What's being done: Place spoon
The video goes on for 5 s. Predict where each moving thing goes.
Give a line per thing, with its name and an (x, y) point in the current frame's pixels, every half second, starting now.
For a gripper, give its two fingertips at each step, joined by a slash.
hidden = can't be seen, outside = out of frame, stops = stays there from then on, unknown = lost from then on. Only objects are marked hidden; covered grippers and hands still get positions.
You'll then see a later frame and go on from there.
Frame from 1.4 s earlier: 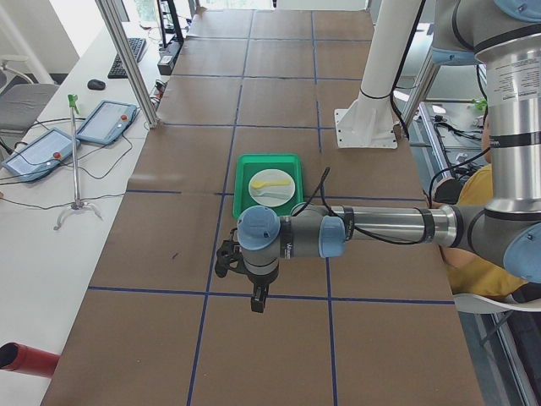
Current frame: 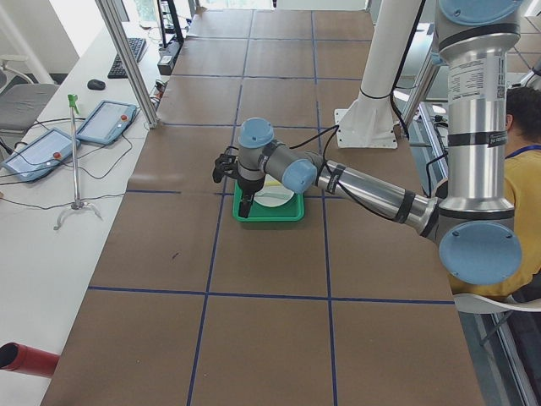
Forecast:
yellow plastic spoon: (269, 184) (269, 184) (269, 184) (269, 184) (269, 184) (269, 183) (268, 177) (263, 162) (263, 163) stops
robot gripper: (243, 217)/(244, 213) (254, 203)/(255, 199) (264, 189)/(265, 184) (268, 185)/(269, 181) (270, 186)/(270, 182) (270, 185)/(270, 182) (269, 180)/(269, 177) (265, 165)/(266, 161) (264, 164)/(265, 161) (264, 166)/(265, 163) (251, 222)/(253, 218)

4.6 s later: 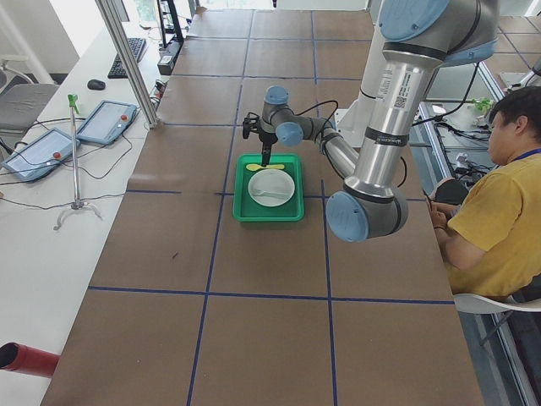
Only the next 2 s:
robot gripper: (264, 167)/(265, 163) (249, 231)/(251, 228) (234, 296)/(237, 292) (239, 304)/(241, 300) (243, 312)/(245, 307)

